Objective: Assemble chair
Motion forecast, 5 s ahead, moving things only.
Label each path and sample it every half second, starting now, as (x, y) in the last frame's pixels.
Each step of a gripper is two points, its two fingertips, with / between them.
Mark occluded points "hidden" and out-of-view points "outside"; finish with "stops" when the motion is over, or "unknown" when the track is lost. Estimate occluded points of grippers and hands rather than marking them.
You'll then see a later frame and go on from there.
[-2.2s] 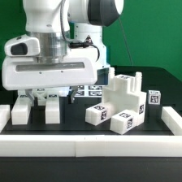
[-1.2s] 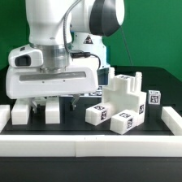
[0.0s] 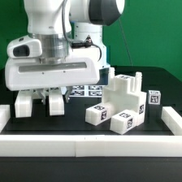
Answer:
white chair backrest: (41, 95) (55, 72) (57, 73) (72, 67) (87, 62) (98, 62) (109, 61) (117, 60) (124, 60) (132, 62) (132, 63)
gripper: (48, 105)/(60, 104) (59, 82)/(72, 81) (63, 80)/(77, 80) (78, 69)/(91, 68) (85, 68)/(97, 68) (100, 63)/(111, 64) (105, 65)/(116, 66) (111, 66)/(122, 68) (123, 65)/(135, 66) (127, 68)/(140, 69) (127, 71)/(139, 72)

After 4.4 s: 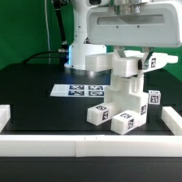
white chair backrest: (132, 62) (132, 63) (132, 64) (133, 64) (134, 64) (136, 64) (136, 64) (136, 64) (135, 63) (134, 64) (133, 66)
gripper: (128, 68)/(140, 69) (127, 70)/(139, 72) (129, 70)/(141, 72) (130, 70)/(142, 72) (130, 70)/(143, 71) (131, 70)/(143, 72) stops

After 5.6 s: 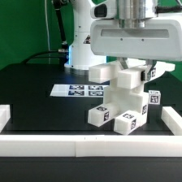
white chair backrest: (132, 72) (128, 78) (125, 84) stops
white chair seat with legs: (121, 105) (118, 104) (116, 104) stops
gripper: (130, 78)/(143, 80) (126, 87)/(139, 88) (125, 91)/(138, 92) (124, 90)/(138, 93) (117, 90)/(146, 94) (116, 85)/(145, 89) (124, 60)/(152, 62) (146, 57)/(174, 59) (147, 59)/(173, 61) (158, 63)/(180, 67) (161, 67)/outside

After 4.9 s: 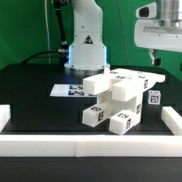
white chair backrest: (124, 83) (124, 83) (124, 83) (123, 83) (118, 85) (113, 87) (110, 88) stops
white chair seat with legs: (115, 104) (115, 104) (115, 104) (113, 105) (108, 107) (103, 110) (101, 111) stops
gripper: (160, 66)/outside (161, 72)/outside (156, 76)/(178, 82) (149, 78)/(173, 83) (144, 79)/(169, 84) (140, 81)/(165, 86) (137, 82)/(162, 87) (135, 83)/(160, 89) (143, 77)/(167, 81) (146, 79)/(171, 83) (149, 84)/(175, 86)

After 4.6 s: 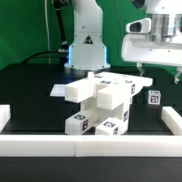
white cube nut with tags: (154, 98) (154, 98) (154, 98) (154, 98) (156, 98) (155, 97) (153, 81) (151, 68) (148, 63) (144, 60) (138, 61)
gripper: (147, 79)/(171, 83) (147, 86)/(173, 88) (145, 90)/(170, 92) (146, 95)/(171, 97) (148, 98)/(170, 100) (151, 99)/(161, 100) (150, 85)/(161, 86) (146, 66)/(158, 66) (145, 67)/(157, 67) (138, 62)/(151, 61) (134, 63)/(148, 63)

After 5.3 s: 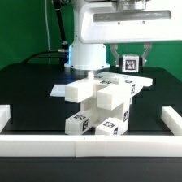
white cube nut with tags: (131, 63) (128, 65) (125, 68) (123, 69) (122, 69) (120, 70) (119, 71) (119, 73) stops
gripper: (124, 66)/(138, 66) (121, 67)/(135, 67) (117, 70)/(132, 69) (117, 72)/(131, 72) (116, 72)/(131, 72) (112, 73)/(127, 73) (113, 75)/(127, 75) (114, 76)/(129, 76) (112, 76)/(126, 77) stops

